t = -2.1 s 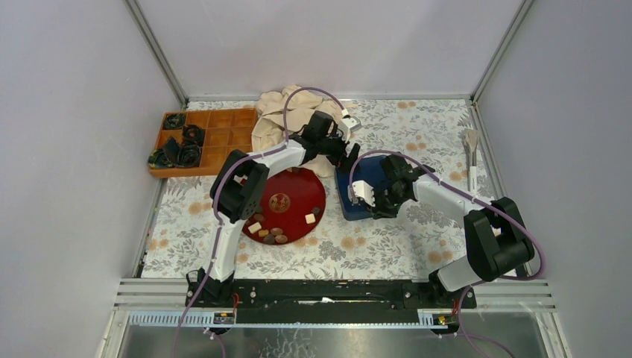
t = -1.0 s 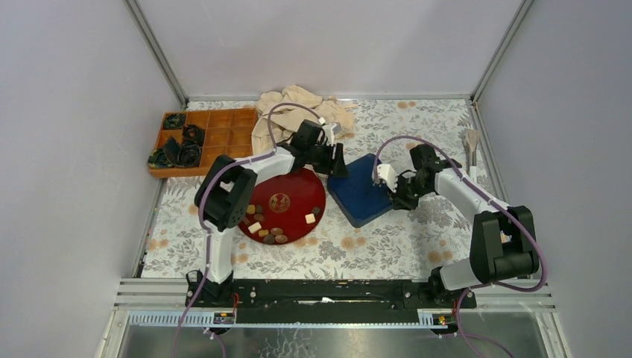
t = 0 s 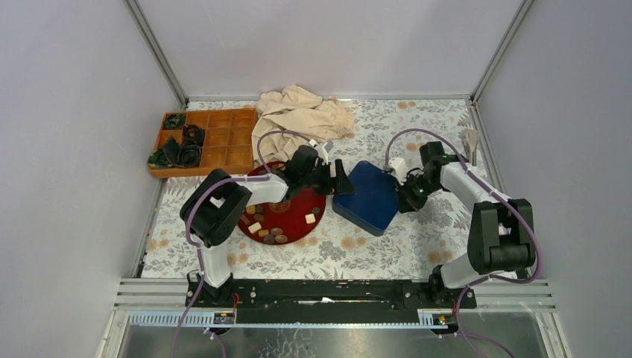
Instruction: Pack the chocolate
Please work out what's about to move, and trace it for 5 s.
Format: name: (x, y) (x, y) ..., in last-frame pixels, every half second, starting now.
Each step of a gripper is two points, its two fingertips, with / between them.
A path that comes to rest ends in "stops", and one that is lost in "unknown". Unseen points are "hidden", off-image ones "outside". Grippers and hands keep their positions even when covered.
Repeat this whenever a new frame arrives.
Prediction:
dark blue square box: (367, 198) (367, 193) (370, 190) (378, 192) (380, 194) (386, 198) (392, 202) (395, 208) (403, 206) stops
robot's left gripper: (339, 192)/(355, 190) (339, 191)/(352, 190) (344, 183)/(349, 183) (349, 184)/(353, 184) (350, 186)/(353, 186) (356, 194)/(359, 193) (361, 200)/(364, 199) (364, 214)/(371, 214) (381, 230)/(391, 230) (363, 222)/(375, 225) (341, 190)/(347, 191)
robot's right gripper: (400, 211)/(400, 211) (398, 208)/(398, 208) (404, 203)/(404, 203) (385, 164)/(385, 164) (366, 170)/(366, 170) (374, 149)/(374, 149) (375, 170)/(375, 170) (439, 166)/(439, 166) (422, 187)/(423, 186) (421, 164)/(426, 161) (434, 216)/(434, 215)

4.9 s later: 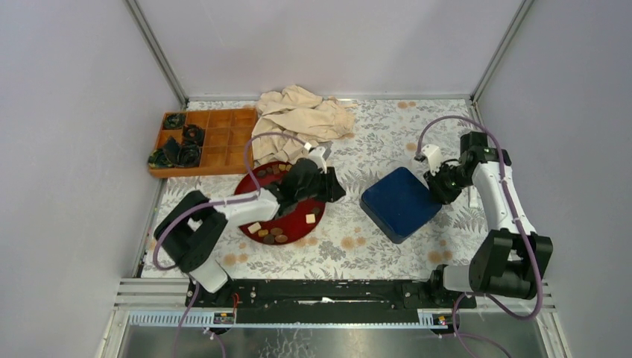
dark blue square box: (401, 205) (397, 200) (395, 189) (395, 189) (395, 189) (395, 189) (391, 195) (386, 202) (385, 202) stops
robot's left gripper: (339, 192)/(346, 193) (352, 196)/(358, 197) (337, 204)/(345, 205) (351, 199)/(355, 199) (342, 195)/(351, 194) (351, 195)/(359, 192) (358, 207)/(358, 206) (355, 209)/(356, 209) (355, 208)/(356, 207) (351, 203)/(351, 202) (343, 192)/(343, 192)
robot's right gripper: (431, 201)/(432, 201) (431, 213)/(433, 213) (430, 190)/(434, 188) (382, 183)/(384, 181) (405, 167)/(414, 162) (416, 163)/(427, 162) (409, 175)/(416, 176) (409, 191)/(415, 191) (409, 195)/(414, 195) (408, 196)/(413, 197) (409, 180)/(417, 180)

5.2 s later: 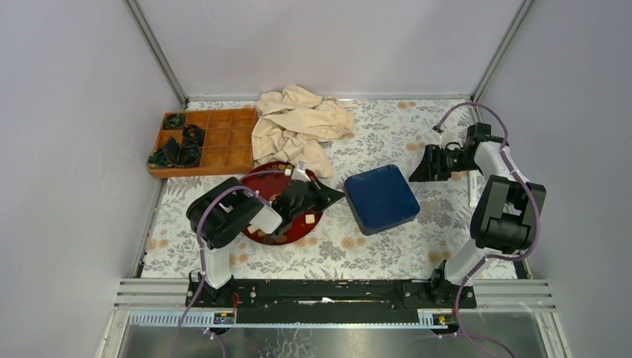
robot's left gripper: (343, 192)/(343, 192) (346, 188)/(346, 188) (347, 186)/(347, 186) (349, 188)/(349, 188) (351, 194)/(351, 194) (349, 192)/(349, 192) (349, 189)/(349, 189) (350, 186)/(350, 186) (353, 187)/(353, 187) (365, 208)/(365, 208) (371, 215)/(371, 215)
robot's right gripper: (409, 179)/(417, 180) (404, 186)/(411, 187) (403, 186)/(410, 187) (401, 187)/(410, 187) (407, 182)/(419, 162) (404, 204)/(405, 178) (399, 184)/(412, 178) (398, 187)/(407, 186) (400, 185)/(408, 185) (398, 180)/(407, 179) (396, 180)/(405, 179)

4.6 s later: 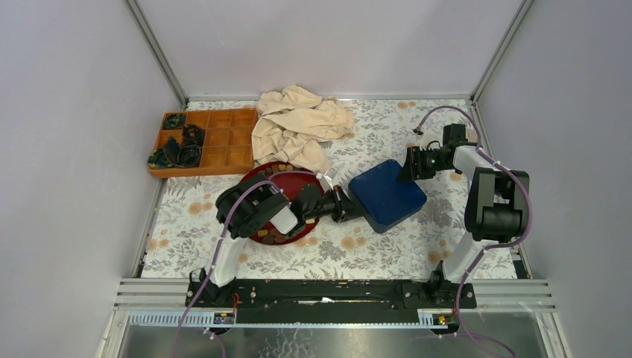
dark blue square box: (387, 196) (388, 198) (389, 199) (388, 202) (387, 202) (385, 203) (387, 202) (394, 203) (397, 204) (399, 202) (401, 201)
robot's left gripper: (367, 210)/(367, 210) (374, 217)/(374, 217) (380, 221)/(380, 221) (365, 211)/(367, 209) (330, 179)/(341, 178) (342, 191)/(349, 190) (348, 199)/(355, 198) (364, 224)/(370, 224) (368, 218)/(371, 218) (380, 212)/(383, 212) (368, 214)/(373, 215)
robot's right gripper: (397, 180)/(406, 179) (396, 180)/(404, 179) (394, 179)/(403, 177) (392, 182)/(402, 180) (400, 179)/(413, 163) (418, 219)/(421, 214) (416, 205)/(422, 198) (412, 187)/(421, 175) (398, 230)/(399, 203) stops

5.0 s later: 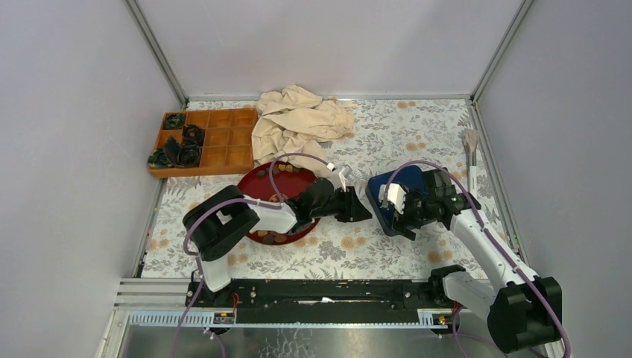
robot's left gripper: (367, 214)/(372, 214) (360, 213)/(365, 214) (358, 213)/(363, 214) (356, 212)/(361, 213) (357, 210)/(363, 211) (360, 158)/(368, 157) (371, 173)/(376, 173) (362, 209)/(367, 208) (350, 199)/(359, 199) (347, 167)/(358, 166) (354, 174)/(364, 174)
robot's right gripper: (393, 231)/(397, 206) (391, 228)/(395, 208) (393, 228)/(397, 207) (392, 226)/(396, 208) (394, 225)/(397, 211) (428, 204)/(430, 201) (435, 219)/(437, 218) (427, 195)/(433, 190) (430, 197)/(440, 193) (431, 209)/(438, 210) (430, 209)/(436, 212)

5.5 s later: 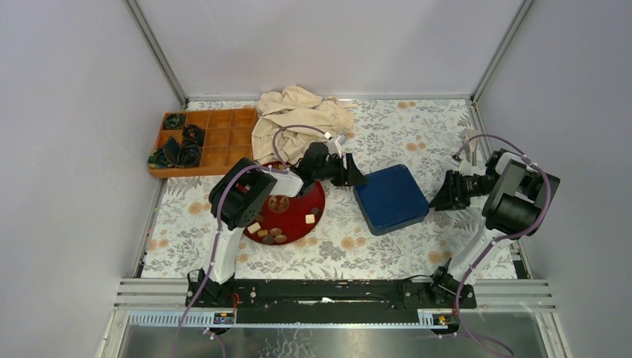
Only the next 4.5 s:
dark blue square box: (391, 199) (391, 203) (391, 205) (388, 211) (385, 215) stops
robot's left gripper: (357, 180)/(367, 180) (355, 185)/(364, 184) (356, 190)/(364, 190) (357, 193)/(366, 192) (355, 193)/(364, 192) (334, 182)/(346, 198) (347, 199)/(348, 226) (353, 201)/(354, 225) (352, 204)/(355, 225) (352, 208)/(356, 227)

